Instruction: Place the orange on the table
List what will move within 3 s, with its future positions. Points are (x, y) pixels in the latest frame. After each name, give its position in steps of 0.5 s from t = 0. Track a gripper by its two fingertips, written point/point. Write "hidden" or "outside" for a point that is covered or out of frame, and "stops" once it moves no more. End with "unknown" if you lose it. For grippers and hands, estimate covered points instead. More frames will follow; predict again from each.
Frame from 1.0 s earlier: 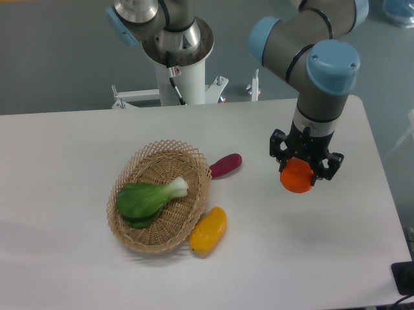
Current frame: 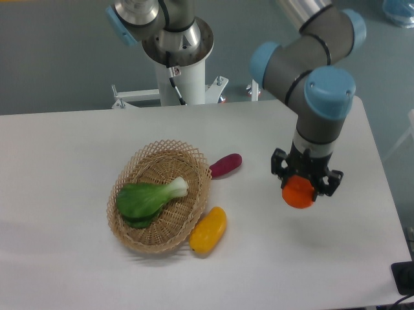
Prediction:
orange: (298, 192) (298, 215) (289, 218) (285, 219) (284, 222) (283, 225) (283, 225)
gripper: (309, 194)/(284, 183) (311, 221)/(285, 215) (302, 221)/(277, 214) (298, 222)/(272, 215) (307, 224)/(272, 214) (338, 219)/(302, 202) (363, 199)/(323, 179)

